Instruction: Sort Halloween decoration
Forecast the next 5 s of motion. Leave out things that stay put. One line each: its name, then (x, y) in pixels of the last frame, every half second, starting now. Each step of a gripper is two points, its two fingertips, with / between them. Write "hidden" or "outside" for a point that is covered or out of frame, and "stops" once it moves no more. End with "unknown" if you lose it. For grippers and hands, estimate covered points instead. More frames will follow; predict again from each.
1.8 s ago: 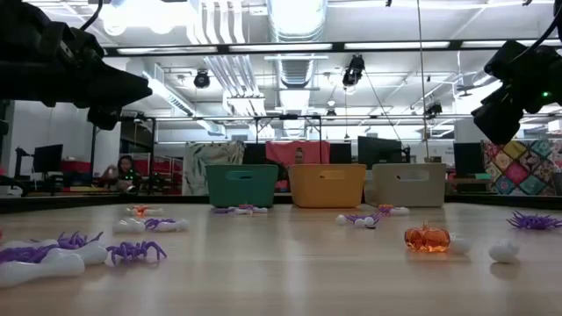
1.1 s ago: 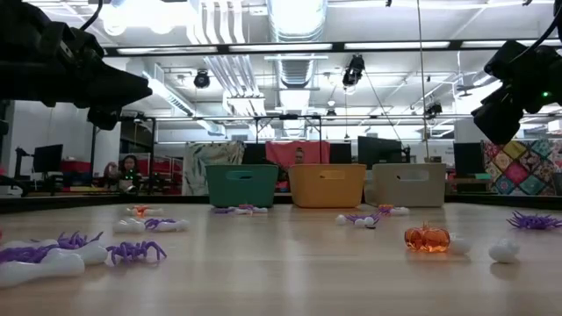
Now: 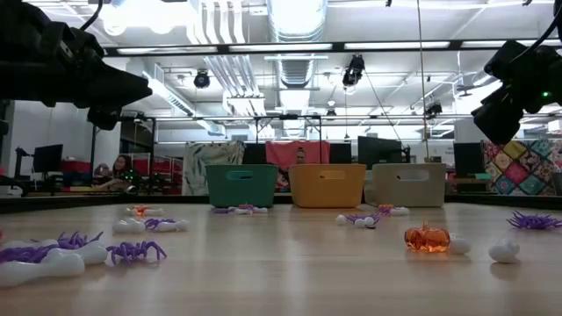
robot's left gripper: (151, 93)/(148, 87) (154, 82)/(152, 76) (131, 28)/(129, 20) (128, 17)/(126, 8) outside outside outside outside (214, 14)/(216, 7) (215, 68)/(219, 62) (221, 73)/(224, 66)
robot's right gripper: (470, 116)/(477, 106) (470, 116)/(477, 106) (470, 116)/(477, 106) (470, 116)/(477, 106) (466, 116)/(471, 106) (437, 70)/(432, 79) (435, 61)/(435, 47) (441, 43)/(439, 34) (430, 45)/(430, 60) (442, 89)/(453, 99) (414, 90)/(427, 96)

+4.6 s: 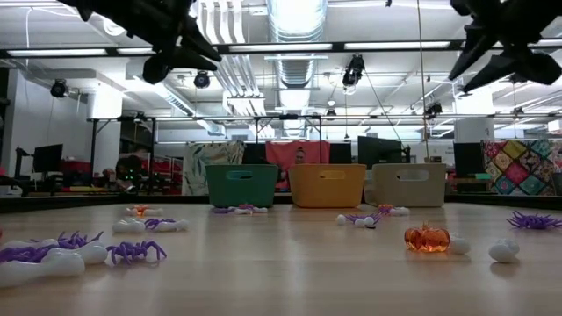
robot's left gripper: (217, 68)/(220, 62) (221, 73)/(225, 66) (225, 55)/(228, 48) (228, 30)/(230, 23) (225, 37)/(228, 29) stops
robot's right gripper: (446, 94)/(458, 102) (405, 90)/(417, 95) (351, 81)/(358, 84) (372, 125)/(384, 126) (372, 148)/(385, 148) (377, 165)/(379, 165) (372, 170)/(387, 169) (372, 186)/(388, 183) (379, 199)/(395, 195) (374, 209)/(388, 207) (365, 208)/(376, 207)

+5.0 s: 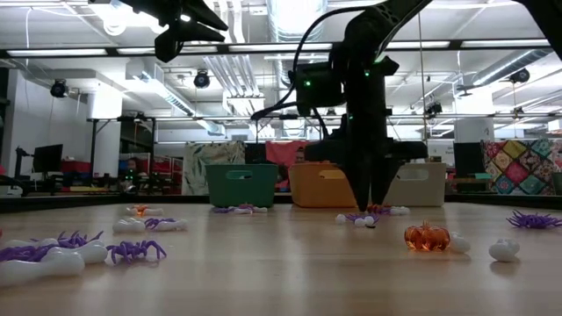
small translucent orange pumpkin: (375, 209) (375, 209) (375, 209) (371, 209) (364, 203) (357, 196) (358, 202) (358, 208) stops
robot's right gripper: (365, 208)/(376, 207) (365, 202)/(385, 201) (365, 212)/(383, 210) (366, 211)/(375, 211) (362, 204)/(368, 204) (351, 191)/(351, 191) (353, 189)/(353, 189) (341, 156)/(341, 156) (373, 162)/(373, 163) (361, 191)/(364, 193) (357, 219)/(361, 219)

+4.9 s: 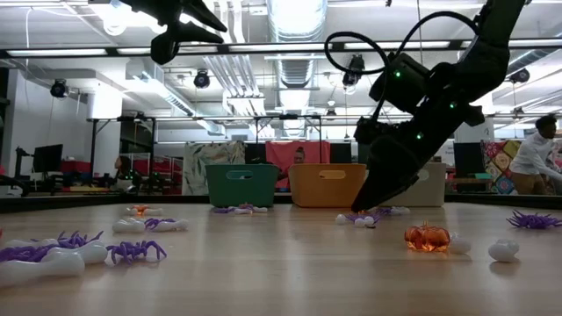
small translucent orange pumpkin: (358, 208) (358, 208) (359, 195) (351, 152) (326, 137) hidden hidden hidden hidden hidden hidden
robot's left gripper: (223, 41)/(226, 33) (223, 41)/(226, 33) (223, 41)/(226, 33) (227, 31)/(230, 23) (229, 26)/(231, 18) (229, 26)/(232, 17) (232, 31)/(235, 23) (222, 69)/(226, 63) (190, 125)/(190, 121) (178, 166)/(174, 162) (172, 192)/(166, 191)
robot's right gripper: (356, 215)/(360, 216) (357, 216)/(359, 216) (357, 211)/(358, 212) (349, 148)/(350, 152) (310, 120)/(314, 123) (317, 175)/(322, 176) (313, 172)/(324, 174) (319, 123)/(329, 128) (332, 64)/(338, 73) (338, 28)/(343, 39) (340, 22)/(344, 34)

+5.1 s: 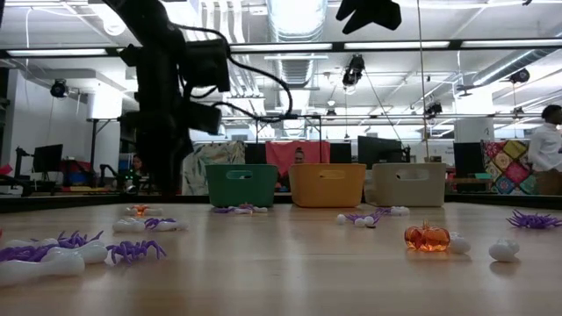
white plastic bone: (149, 212) (154, 200) (159, 188) (168, 177) (194, 167) (219, 157) (239, 151) (242, 166) (244, 176) (244, 176) hidden
robot's left gripper: (170, 197)/(164, 197) (163, 211)/(157, 212) (160, 213)/(160, 213) (177, 153)/(177, 153) (233, 73)/(233, 73) (243, 119)/(243, 119) (247, 150)/(247, 150) (249, 161)/(249, 161) (239, 176)/(239, 176) (241, 177)/(241, 177) (237, 181)/(237, 181)
robot's right gripper: (340, 21)/(345, 33) (340, 22)/(345, 33) (340, 22)/(345, 33) (340, 22)/(346, 33) (340, 25)/(345, 34) (340, 26)/(345, 35) (350, 38)/(355, 44) (349, 48)/(354, 51) (340, 54)/(346, 57) (333, 66)/(340, 69) (330, 75)/(337, 77)

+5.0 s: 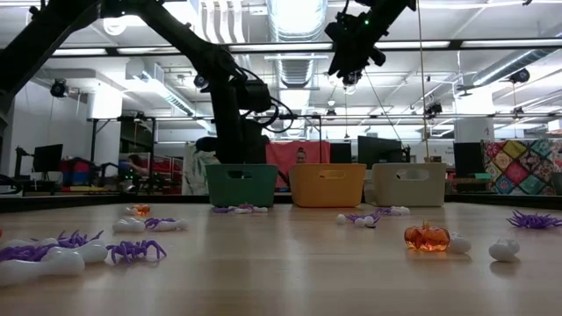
robot's left gripper: (237, 181)/(237, 181) (257, 140)/(257, 140) (274, 98)/(274, 98) (267, 65)/(267, 65) (234, 57)/(234, 57) (219, 49)/(219, 49) (222, 47)/(222, 47) stops
robot's right gripper: (330, 75)/(337, 77) (328, 72)/(335, 77) (346, 78)/(353, 85) (348, 63)/(353, 71) (362, 87)/(371, 94) (423, 151)/(434, 153) (406, 192)/(417, 193) (403, 207)/(413, 207) (405, 209)/(415, 210) (412, 213)/(421, 213) (419, 213)/(419, 213)

